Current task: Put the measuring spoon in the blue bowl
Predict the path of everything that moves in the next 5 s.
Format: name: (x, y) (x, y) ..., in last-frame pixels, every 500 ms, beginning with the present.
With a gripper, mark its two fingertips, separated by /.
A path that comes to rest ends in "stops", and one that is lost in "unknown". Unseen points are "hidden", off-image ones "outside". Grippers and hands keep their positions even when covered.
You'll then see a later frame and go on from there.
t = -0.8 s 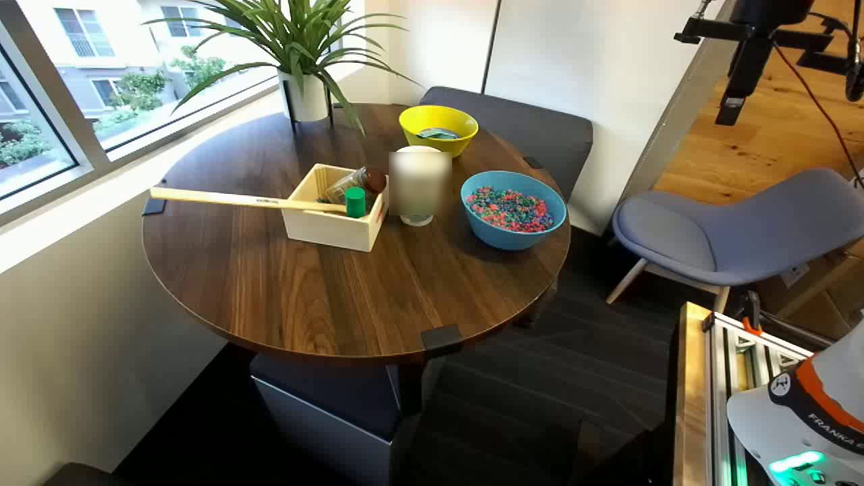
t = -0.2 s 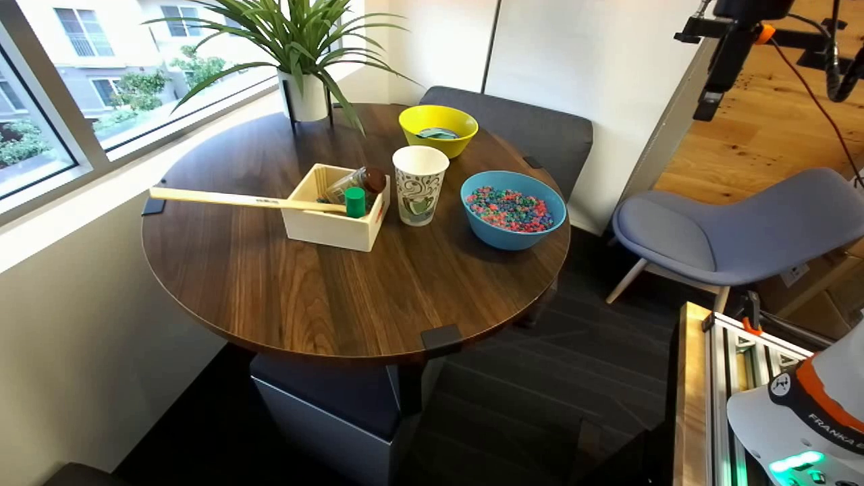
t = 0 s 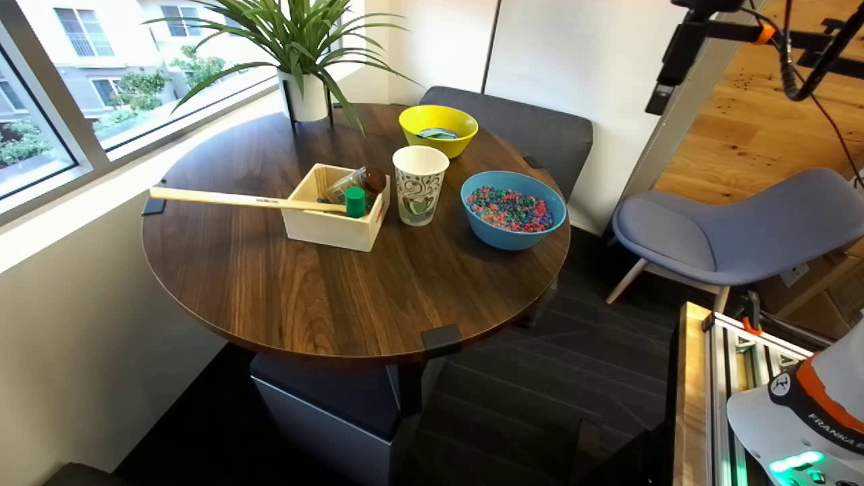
gripper: (659, 96)/(653, 113) (565, 59)/(548, 80) (568, 27)/(549, 38) (565, 26)/(544, 36) (540, 21)/(515, 26) (505, 45)/(473, 43) (498, 62)/(461, 56) (475, 97)/(431, 88) (470, 110)/(426, 101) (452, 122)/(413, 110) (447, 128)/(416, 116)

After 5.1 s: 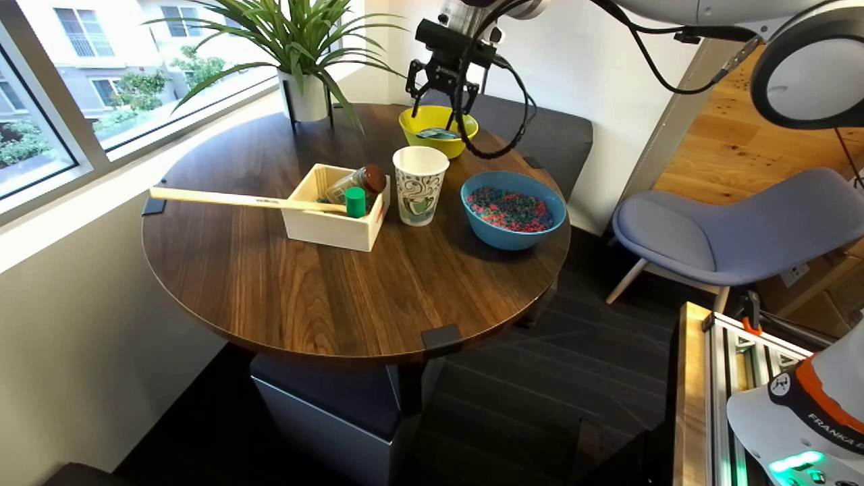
teal measuring spoon: (437, 134) (437, 134) (439, 134) (441, 112) (444, 89) (454, 85) (481, 102) (504, 120) (513, 143) (523, 166) (528, 181)
gripper: (447, 129)/(416, 117) (444, 144)/(419, 135) (433, 143)/(430, 142) (432, 121)/(429, 120) (432, 93)/(429, 91) (438, 86)/(435, 83) (465, 106)/(463, 103) (484, 119)/(481, 116) (489, 142)/(486, 139) (509, 173)/(506, 170) (499, 187)/(496, 183)

